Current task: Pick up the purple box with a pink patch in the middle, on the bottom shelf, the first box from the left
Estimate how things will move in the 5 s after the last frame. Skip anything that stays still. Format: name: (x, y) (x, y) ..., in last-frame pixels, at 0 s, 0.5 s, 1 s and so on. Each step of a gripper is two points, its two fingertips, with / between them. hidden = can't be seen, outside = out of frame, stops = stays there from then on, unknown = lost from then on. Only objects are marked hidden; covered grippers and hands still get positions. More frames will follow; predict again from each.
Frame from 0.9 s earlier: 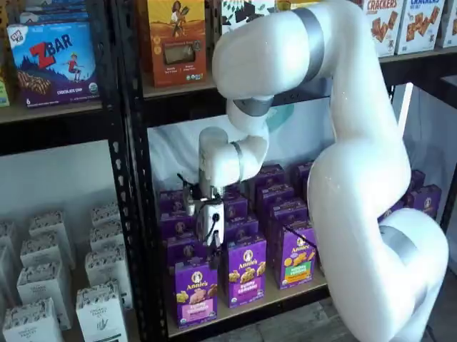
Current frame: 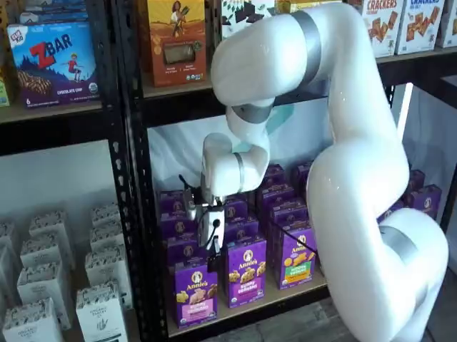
black two-finger gripper: (212, 271)/(206, 256) (210, 273)/(205, 258) (211, 275)/(205, 260) (211, 277)/(205, 262) (211, 279)/(204, 264) (211, 283)/(204, 267) (211, 284)/(204, 269) (210, 285)/(203, 270) stops

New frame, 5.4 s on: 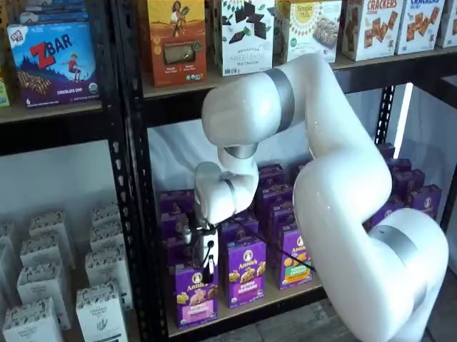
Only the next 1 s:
black two-finger gripper: (208, 284)/(204, 274) (212, 282)/(208, 272) (217, 280)/(212, 271)

